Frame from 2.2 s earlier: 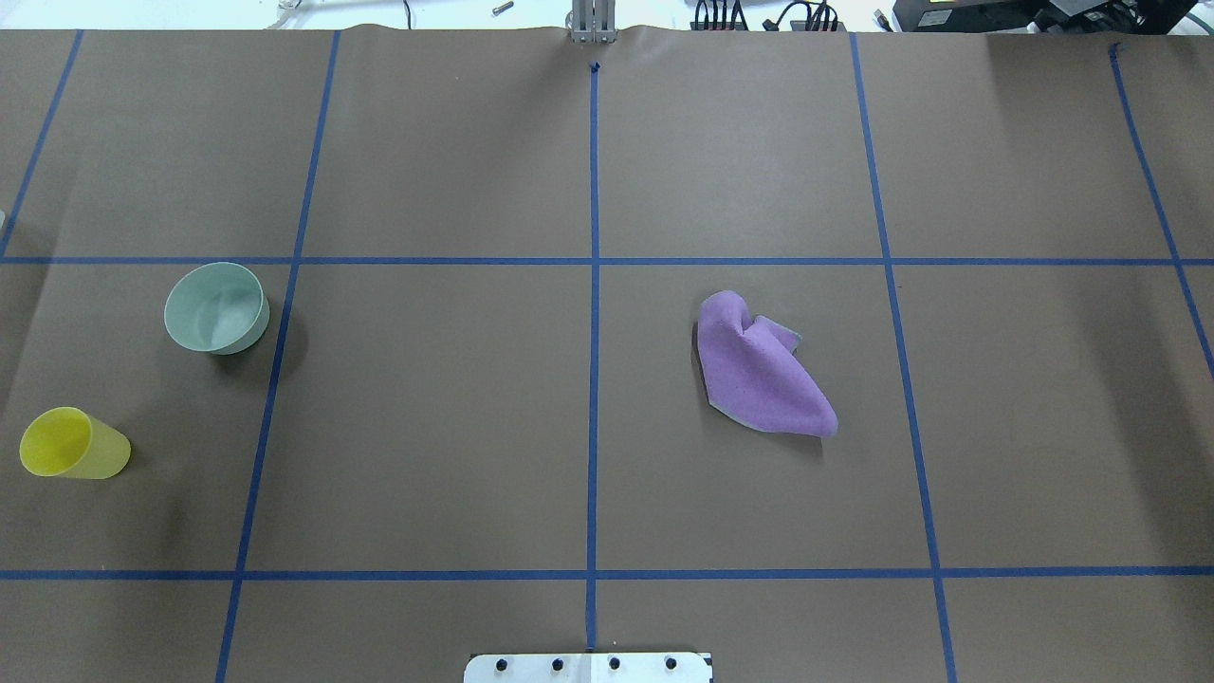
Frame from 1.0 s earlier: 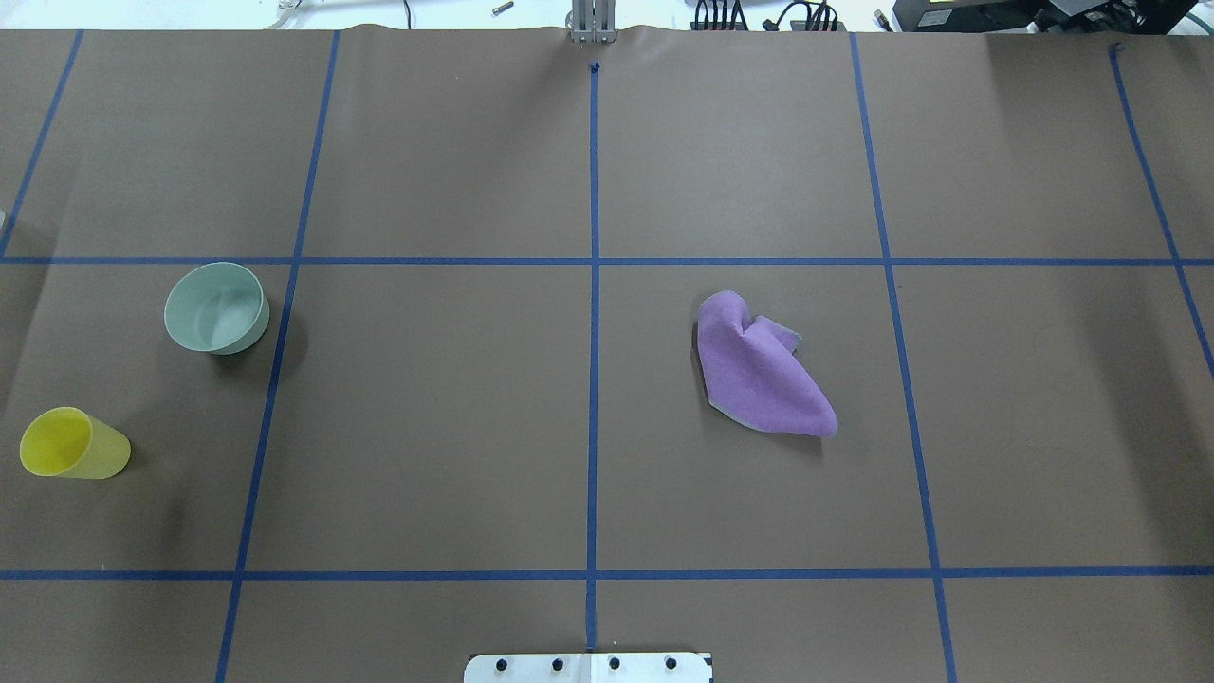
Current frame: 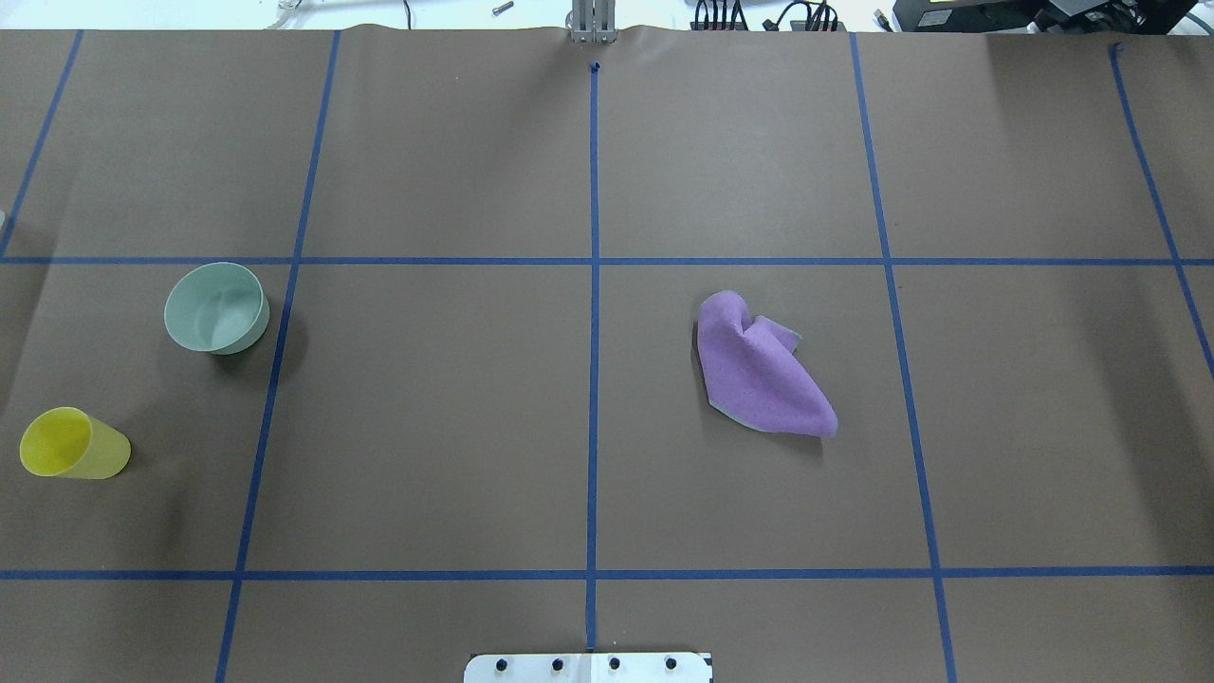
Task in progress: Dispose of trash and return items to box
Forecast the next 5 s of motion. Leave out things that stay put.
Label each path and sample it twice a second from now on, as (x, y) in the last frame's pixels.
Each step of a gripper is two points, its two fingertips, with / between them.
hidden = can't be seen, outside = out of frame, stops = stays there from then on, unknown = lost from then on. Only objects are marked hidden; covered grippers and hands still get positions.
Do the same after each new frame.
robot's left gripper: outside outside outside outside outside outside outside outside outside outside/(7, 406) outside/(18, 420)

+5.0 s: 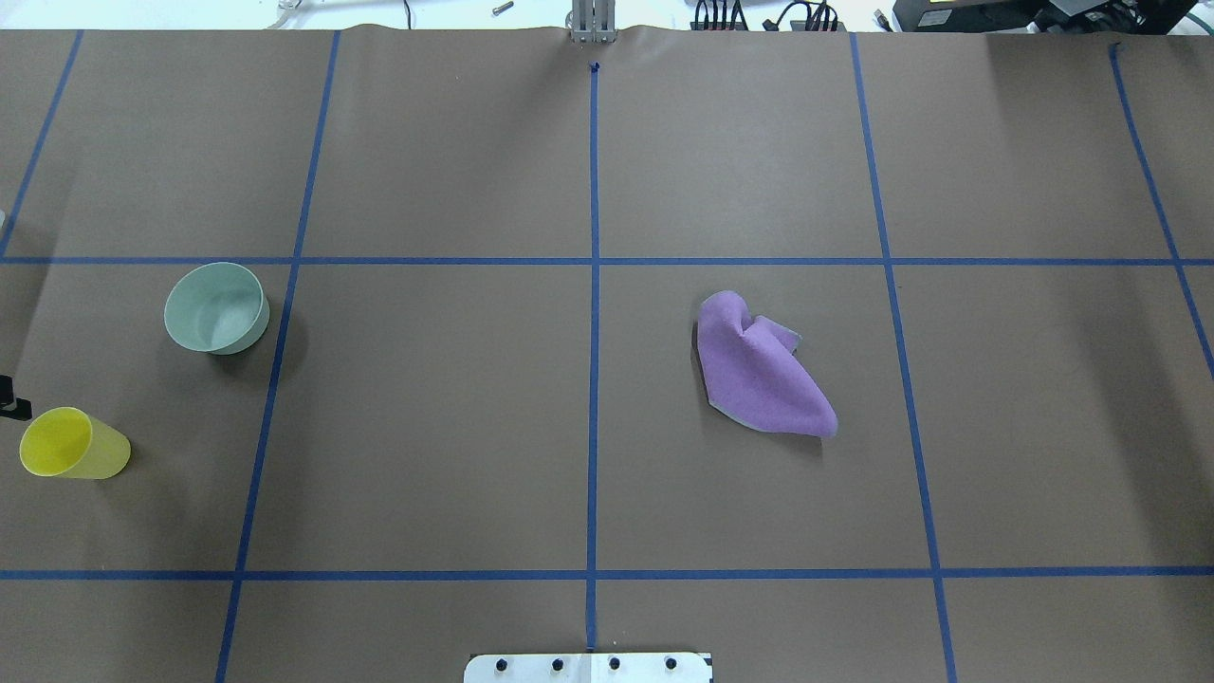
yellow cup: (74, 444) (74, 444) (74, 444) (74, 444) (64, 438) (50, 428) (28, 403) (9, 383) hidden hidden hidden
robot's left gripper: outside/(17, 420) outside/(36, 433) outside/(55, 451) (5, 468)/(65, 450) (38, 457)/(41, 457) (9, 450)/(11, 449) outside outside outside outside outside

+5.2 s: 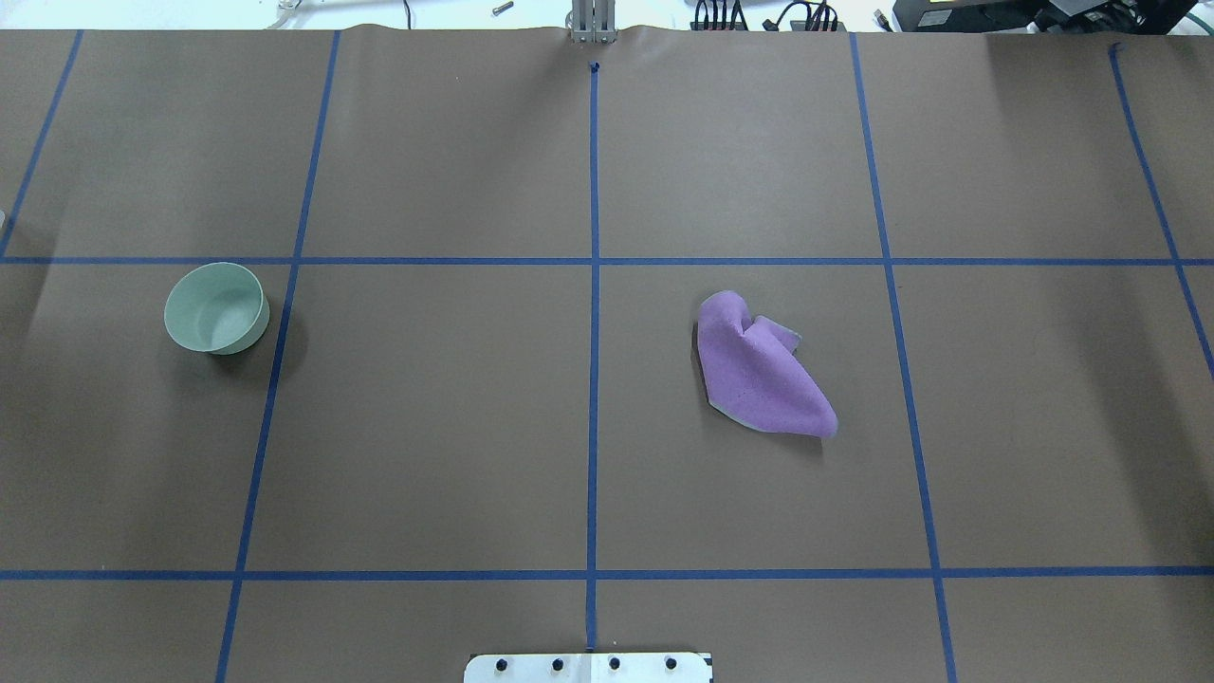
robot's left gripper: outside outside outside outside outside outside outside outside outside outside outside/(2, 152)
robot's right gripper: outside outside outside outside outside outside outside outside (1092, 268)/(1170, 277) (881, 290)/(956, 291) (780, 317)/(847, 310)

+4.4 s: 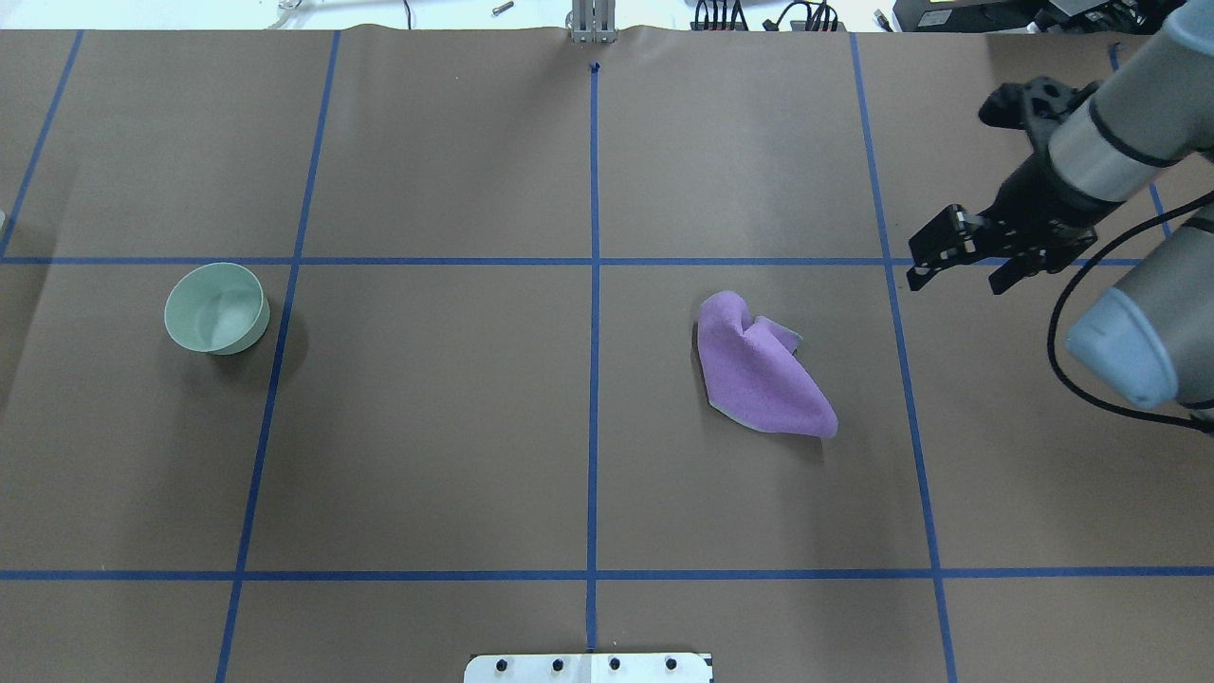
mint green bowl: (216, 307) (216, 307) (216, 307) (216, 307) (216, 307) (216, 307) (216, 307) (216, 307) (232, 308) (243, 287) (194, 224)
purple cloth: (761, 370) (759, 370) (756, 371) (751, 374) (755, 361) (812, 304) (888, 249) (954, 216) (1037, 198) (1133, 210) (1193, 230)
robot's left gripper: outside outside outside/(6, 152) outside/(22, 164) outside/(60, 192) (58, 270)/(128, 251) (99, 315)/(166, 301) (144, 339)/(203, 326) (192, 333)/(195, 332) (213, 326)/(214, 325) (161, 249)/(163, 248)
robot's right gripper: (911, 285)/(986, 287) (799, 308)/(868, 302) (728, 363)/(792, 358) (718, 381)/(775, 375) (743, 359)/(749, 359) (802, 299)/(805, 299) (916, 209)/(919, 210) (976, 186)/(980, 187) (1039, 173)/(1043, 174) (1188, 169)/(1193, 169) outside

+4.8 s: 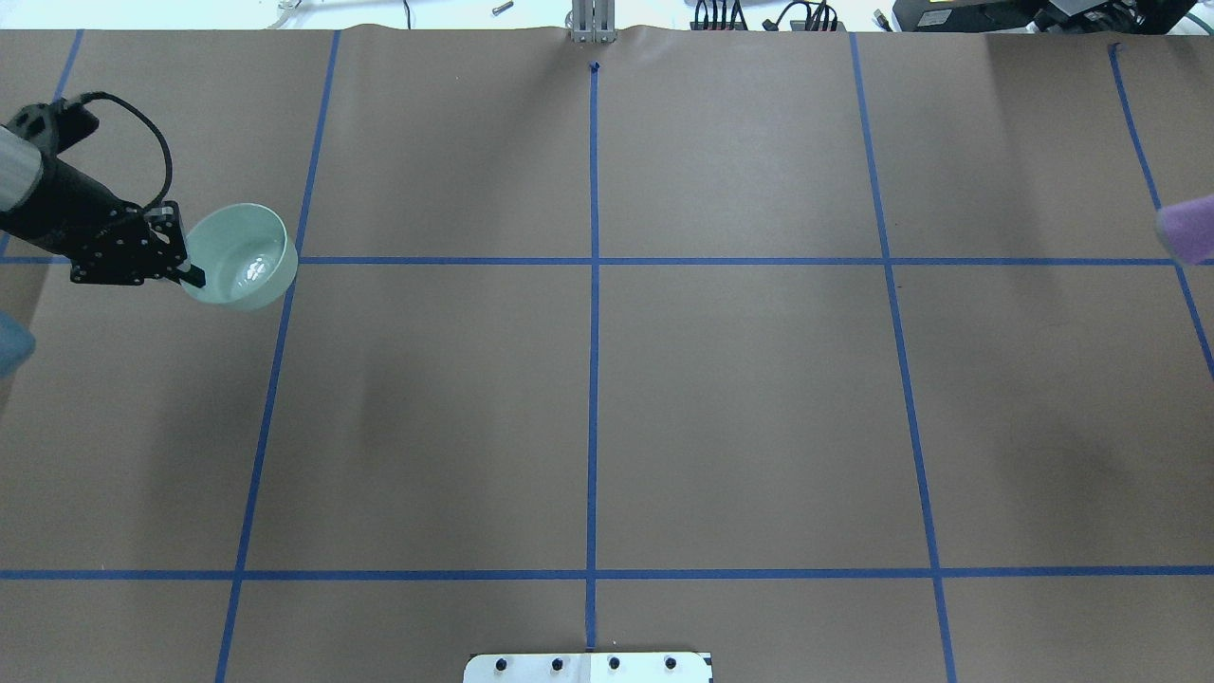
mint green bowl: (239, 256) (116, 167) (2, 85) hidden hidden hidden hidden hidden hidden hidden hidden
robot's left gripper: (194, 287)/(196, 286) (41, 177)/(43, 176) outside outside outside outside outside outside outside outside outside
robot's right gripper: outside outside outside outside outside outside outside (1164, 266)/outside (1168, 277)/outside stops

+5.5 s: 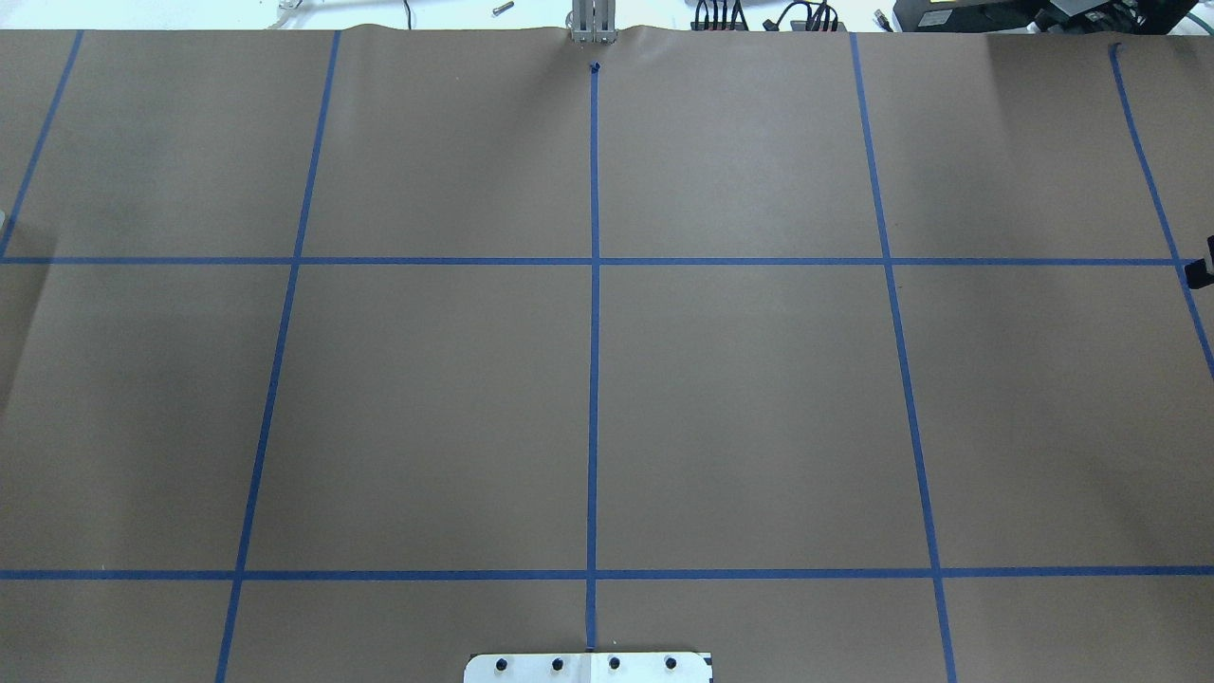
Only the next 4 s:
robot's right gripper: (1192, 280)/outside outside outside outside stops

